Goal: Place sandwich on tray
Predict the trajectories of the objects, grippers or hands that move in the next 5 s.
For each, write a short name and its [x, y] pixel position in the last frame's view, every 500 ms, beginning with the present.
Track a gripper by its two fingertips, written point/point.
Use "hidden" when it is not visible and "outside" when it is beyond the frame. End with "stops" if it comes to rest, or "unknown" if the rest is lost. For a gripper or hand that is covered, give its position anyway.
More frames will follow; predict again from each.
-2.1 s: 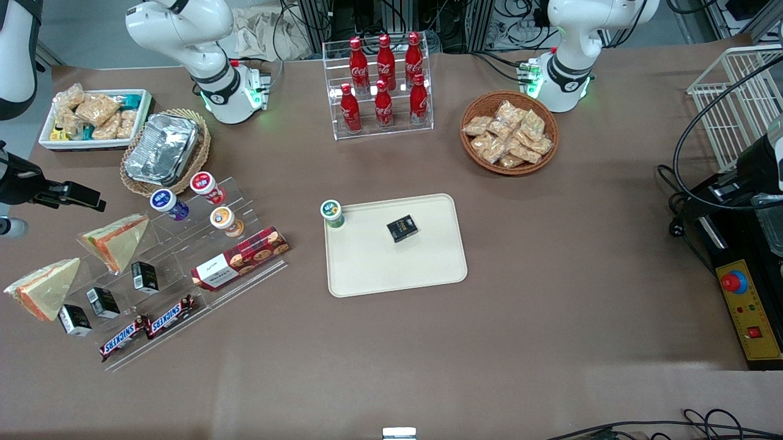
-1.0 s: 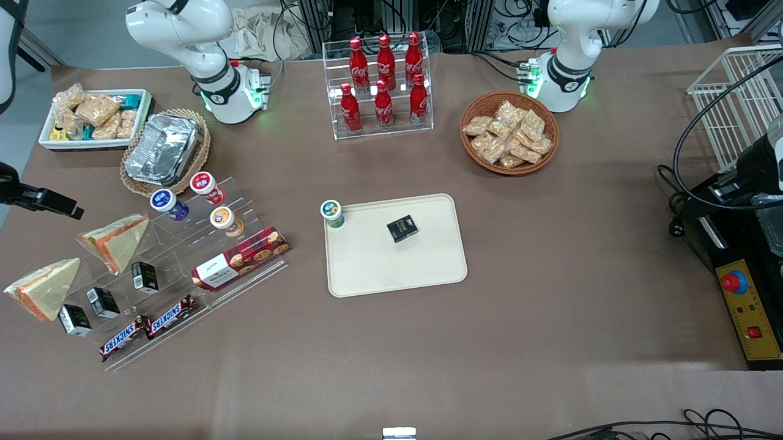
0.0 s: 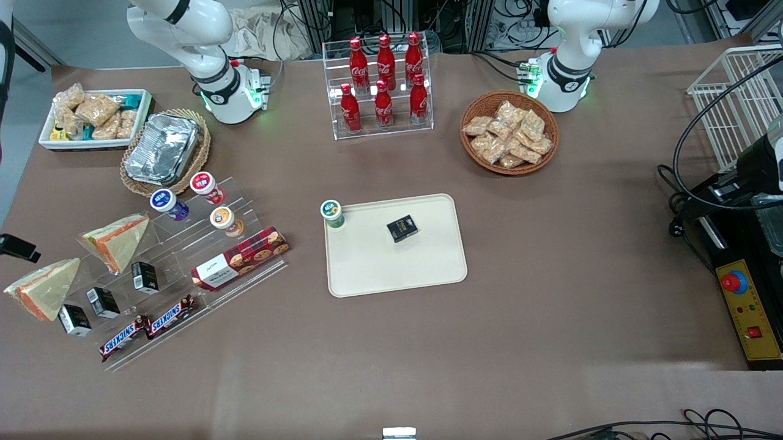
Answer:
wrapped triangular sandwich: [44, 288] [44, 288] [44, 288] [44, 288] [44, 288] [44, 288] [43, 281] [42, 273] [40, 264] [128, 250] [210, 250]
gripper: outside/[36, 258] outside/[41, 276] [5, 276]/[46, 281] [16, 282]/[53, 286] [18, 287]/[55, 290] [27, 291]/[62, 294] [33, 292]/[58, 294] [30, 283]/[43, 283] [33, 270]/[42, 268] [111, 251]/[121, 246] [232, 241]/[239, 234]

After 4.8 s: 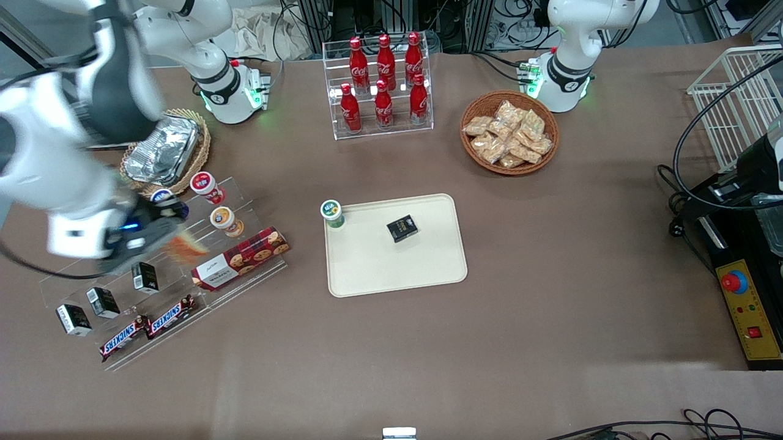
wrapped triangular sandwich: [175, 243] [247, 258] [319, 272] [369, 274] [389, 268] [393, 271] stops
gripper: [173, 239]/[181, 233] [279, 246]/[285, 239] [325, 270]/[328, 263] [371, 275]/[372, 268] [393, 270]/[392, 263] [398, 274]/[397, 268] [398, 277]/[396, 271] [398, 282]/[394, 267] [398, 288]/[392, 260] [373, 288]/[376, 255] [263, 284]/[280, 248]

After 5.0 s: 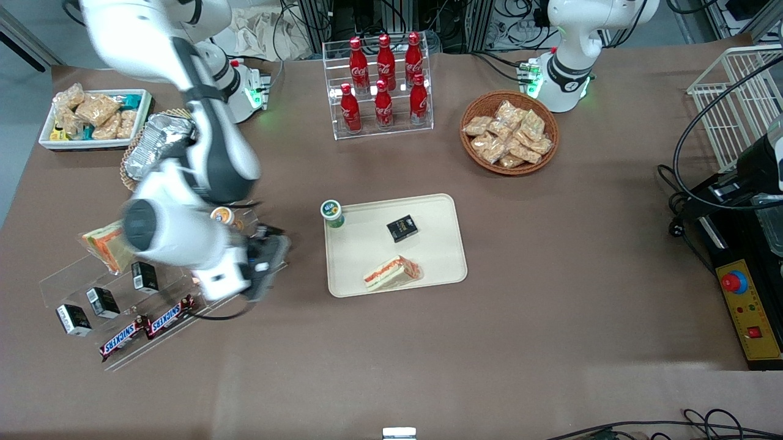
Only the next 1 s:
gripper: [269, 284]/[286, 248] [160, 262]/[190, 234] [70, 239]/[114, 222]

